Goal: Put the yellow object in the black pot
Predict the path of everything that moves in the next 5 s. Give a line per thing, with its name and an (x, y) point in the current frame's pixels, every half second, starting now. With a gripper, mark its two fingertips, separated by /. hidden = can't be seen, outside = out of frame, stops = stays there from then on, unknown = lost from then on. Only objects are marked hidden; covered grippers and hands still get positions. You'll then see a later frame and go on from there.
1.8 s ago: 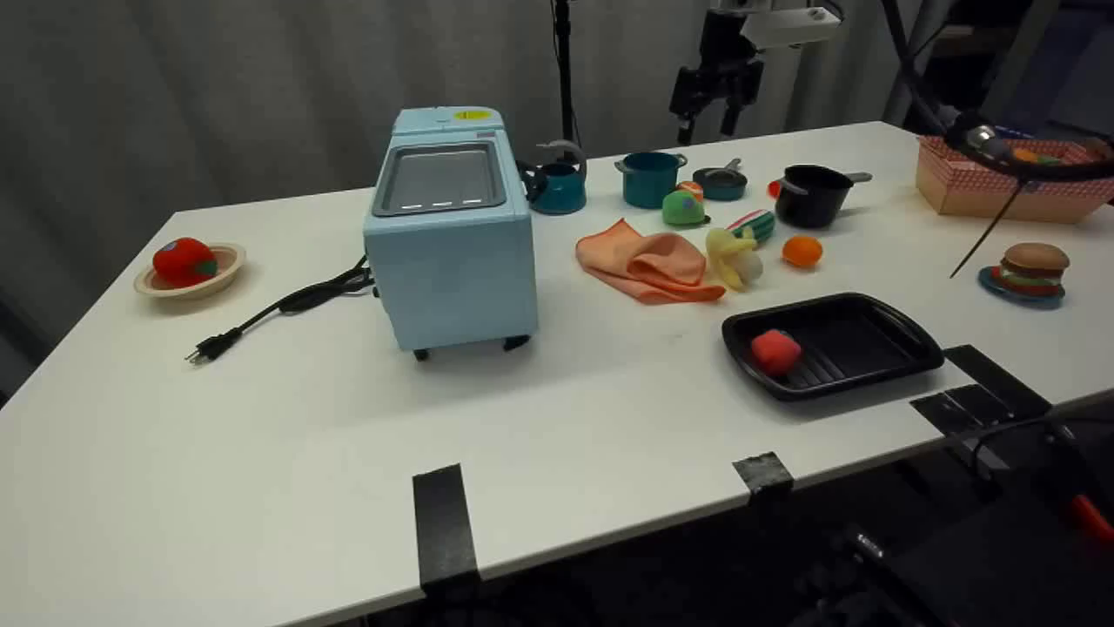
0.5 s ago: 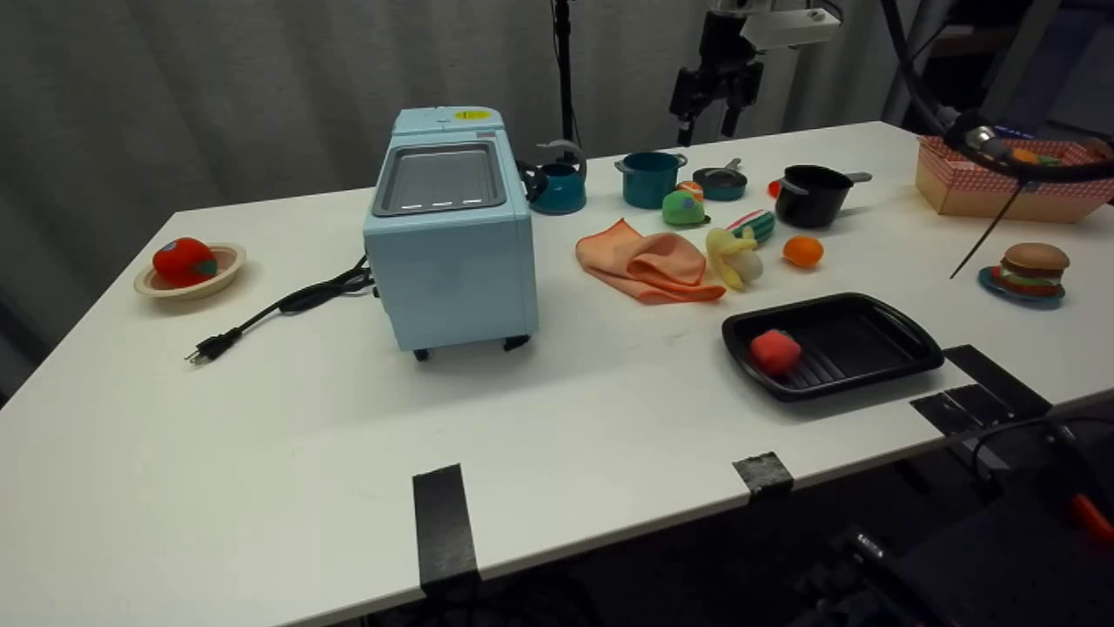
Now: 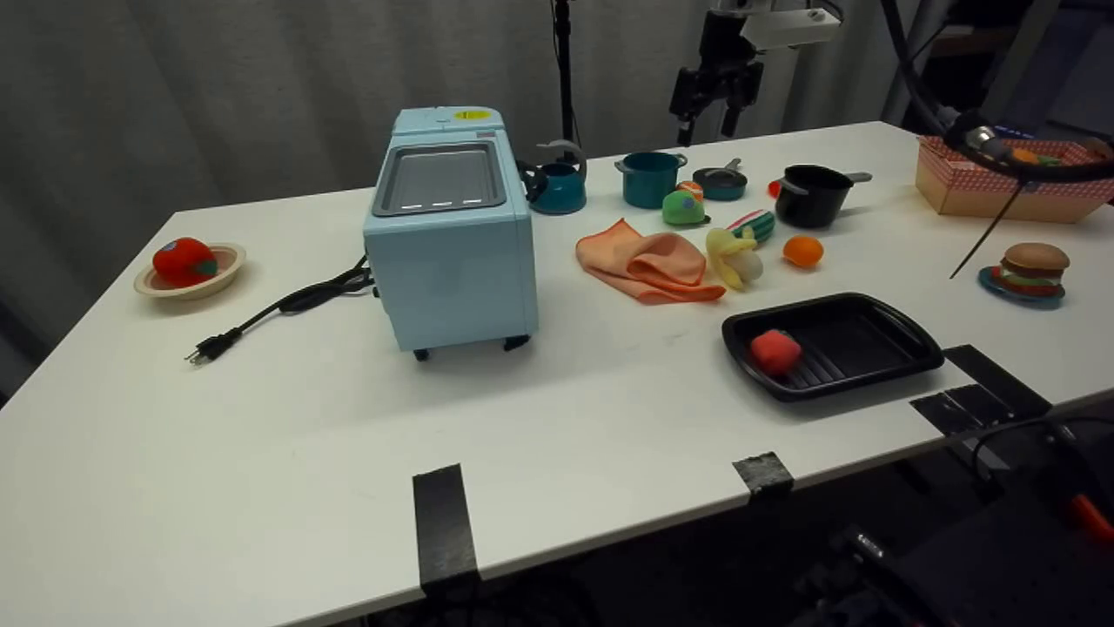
yellow plush peeled banana: (733, 258) (733, 258) (733, 258) (733, 258) (734, 259) (735, 261) (737, 259) (738, 256) (738, 240) (736, 208) (735, 161)
gripper: (726, 136)/(686, 146) (726, 136)/(686, 147) (738, 163)/(698, 175) (764, 205)/(724, 219) (758, 245)/(720, 261) (744, 263)/(710, 277) (735, 266)/(721, 272) (731, 266)/(725, 268) (730, 252)/(724, 254) (728, 222)/(722, 224) (726, 171)/(719, 173)

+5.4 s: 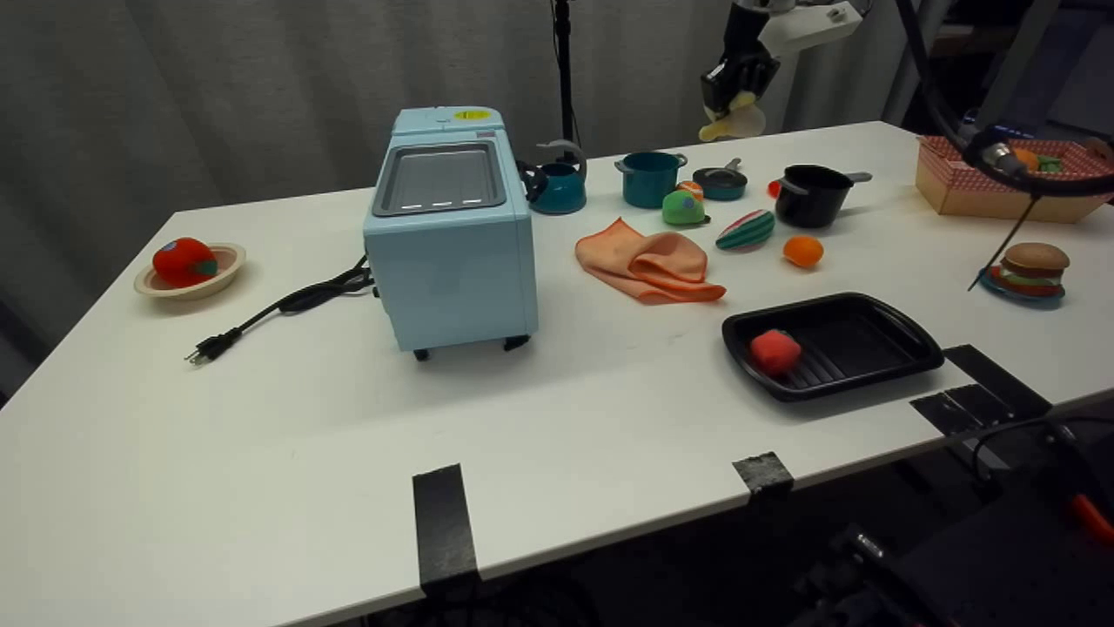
yellow plush peeled banana: (736, 118) (786, 88) (836, 59) (873, 75) (867, 113) (849, 148) (835, 165) (832, 168) (816, 176) stops
gripper: (728, 126)/(721, 128) (762, 80)/(755, 83) (823, 59)/(815, 62) (870, 80)/(861, 82) (862, 125)/(854, 128) (845, 156)/(837, 158) (826, 175)/(819, 178) (827, 172)/(813, 178) (839, 155)/(801, 170) (843, 130)/(800, 146) (850, 92)/(805, 109)

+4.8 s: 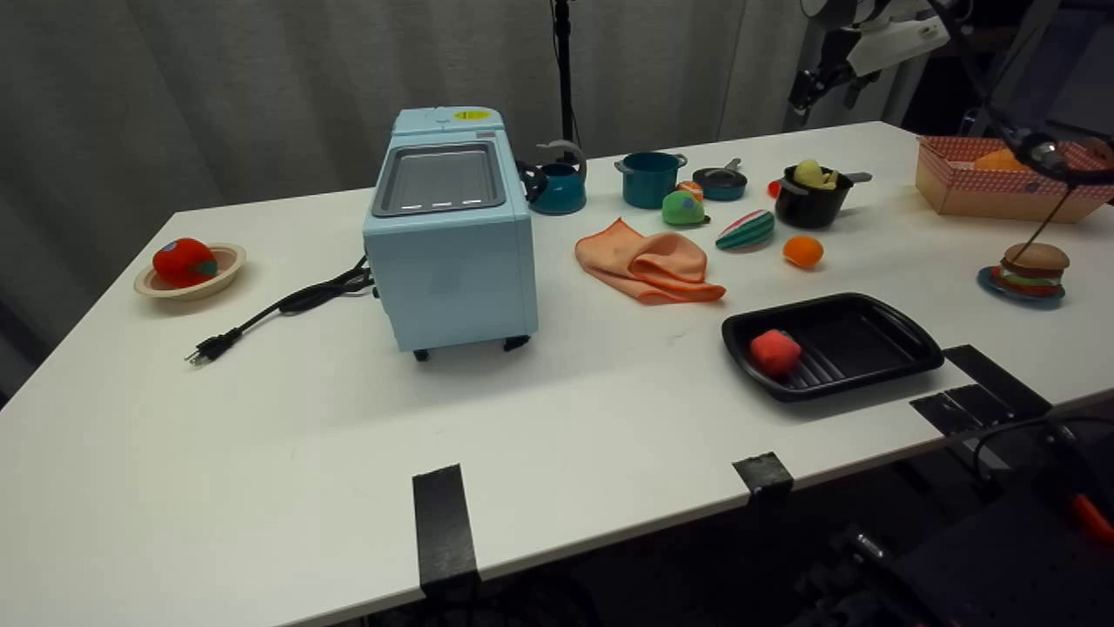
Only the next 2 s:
gripper: (846, 107)/(802, 124) (855, 75)/(809, 93) (854, 63)/(806, 81) stops

